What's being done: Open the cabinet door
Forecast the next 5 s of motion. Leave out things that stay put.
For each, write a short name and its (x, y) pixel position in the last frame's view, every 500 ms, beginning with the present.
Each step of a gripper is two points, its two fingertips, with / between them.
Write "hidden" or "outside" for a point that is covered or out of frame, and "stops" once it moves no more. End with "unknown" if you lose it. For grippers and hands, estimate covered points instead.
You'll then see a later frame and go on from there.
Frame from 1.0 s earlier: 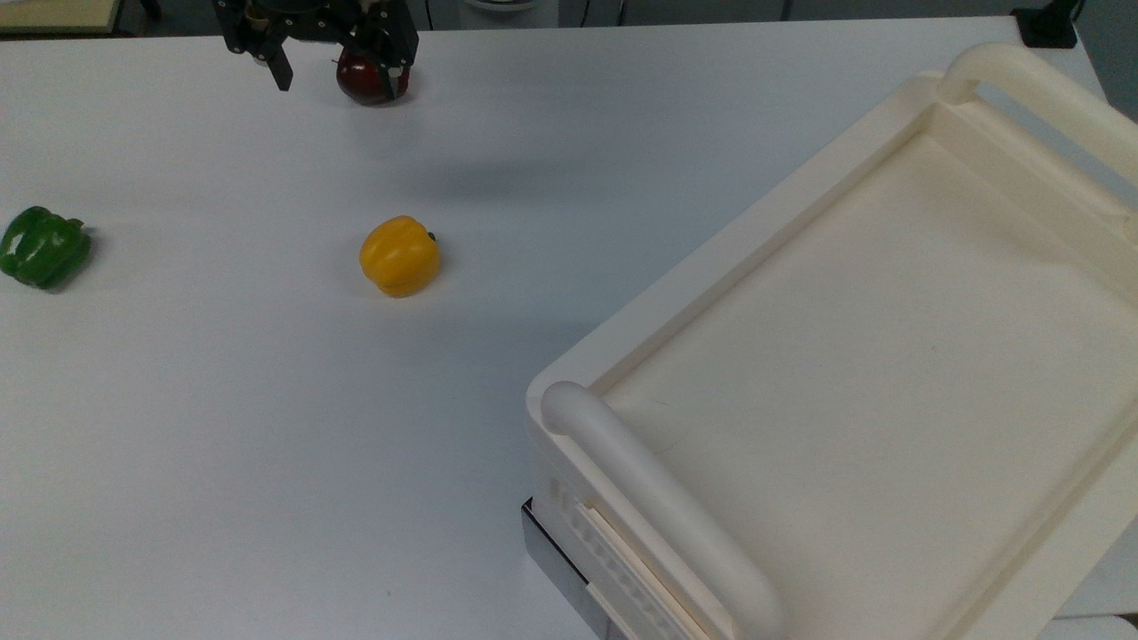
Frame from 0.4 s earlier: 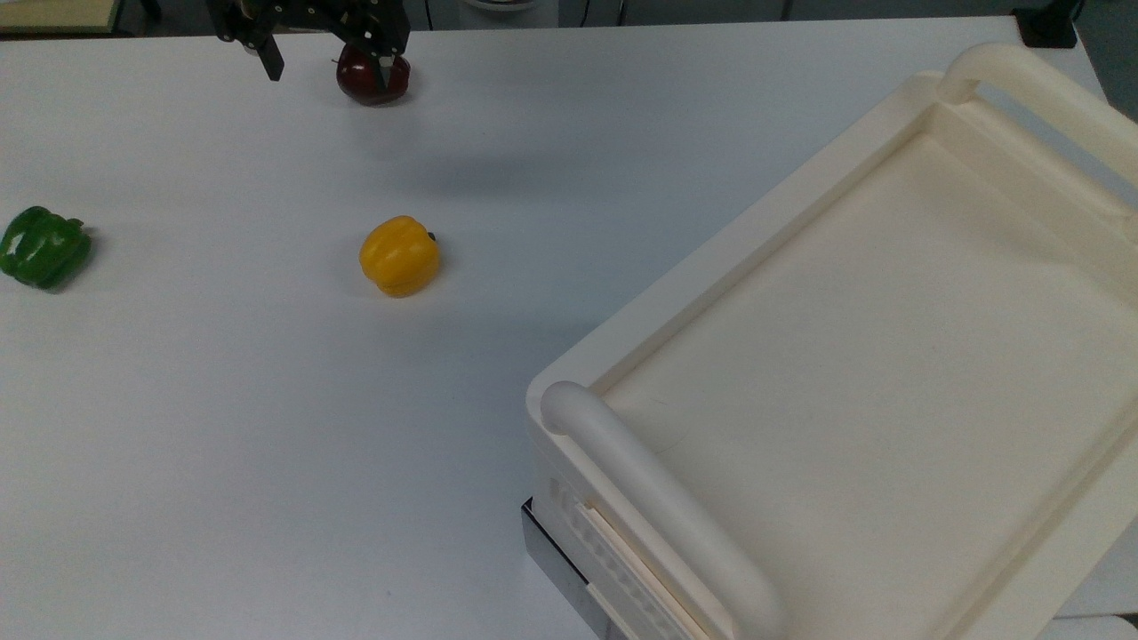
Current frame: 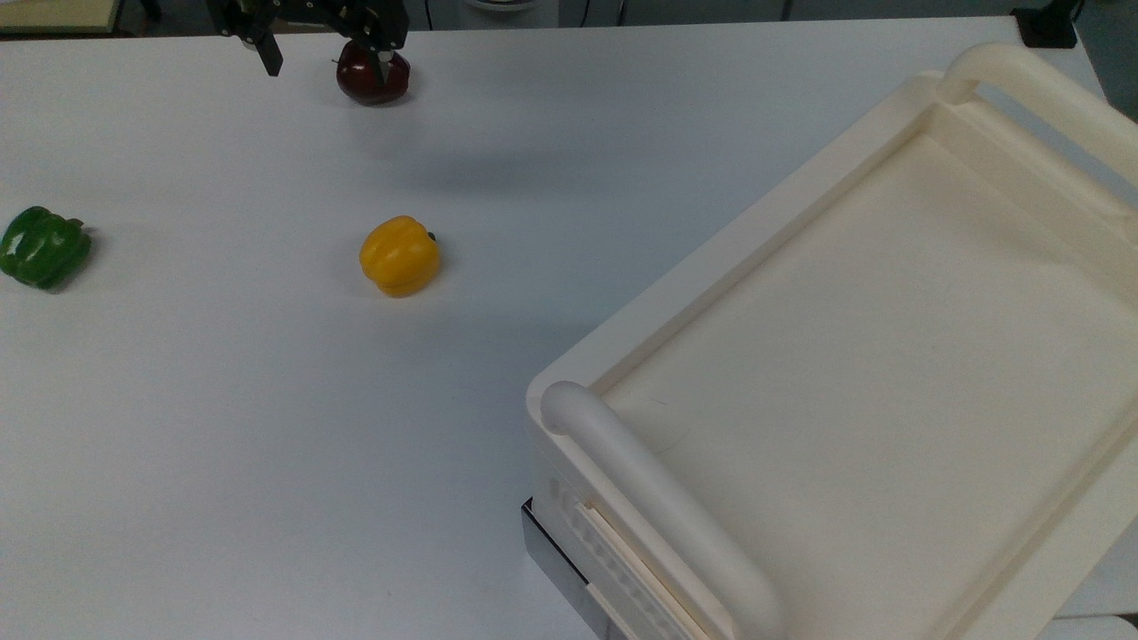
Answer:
gripper: (290, 75)/(386, 81) (290, 67)/(386, 73) (308, 71)/(403, 74) (370, 109)/(470, 100) (499, 157)/(603, 129) (619, 167)/(722, 126) (698, 180)/(796, 133) (740, 229)/(833, 184) (782, 224)/(816, 207) (801, 216)/(814, 209) (792, 210)/(806, 203)

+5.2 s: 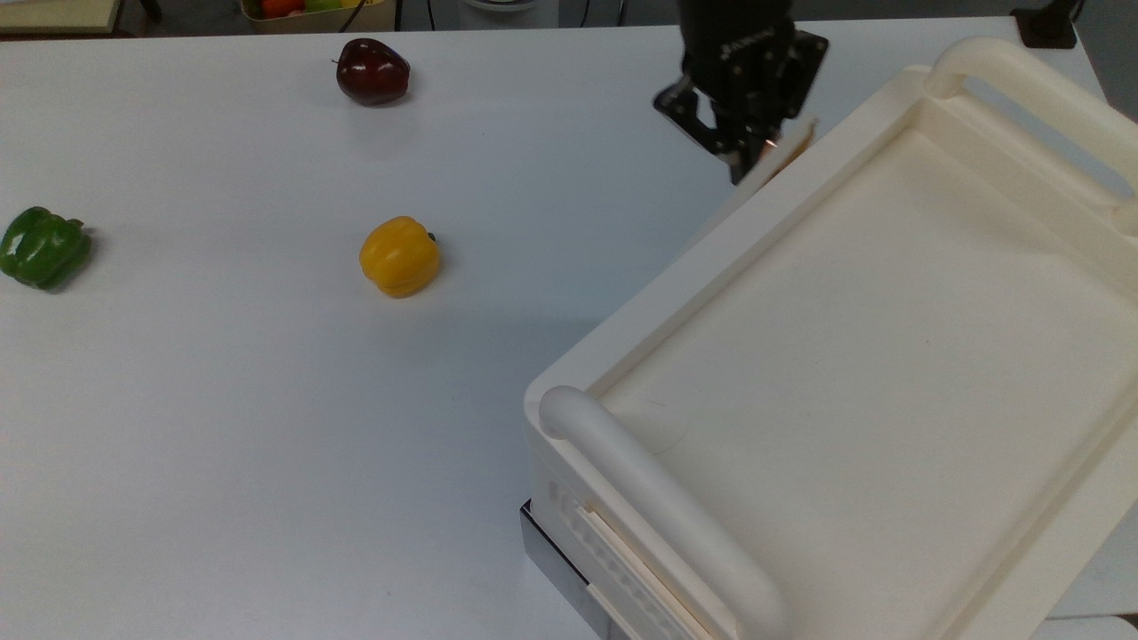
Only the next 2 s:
white cabinet door with copper handle: (699, 251) (621, 215) (569, 207) (532, 213) (516, 217)
gripper: (758, 186)/(772, 179) (585, 141)/(654, 113) (418, 100)/(516, 77) (281, 48)/(379, 66) (230, 36)/(326, 59)

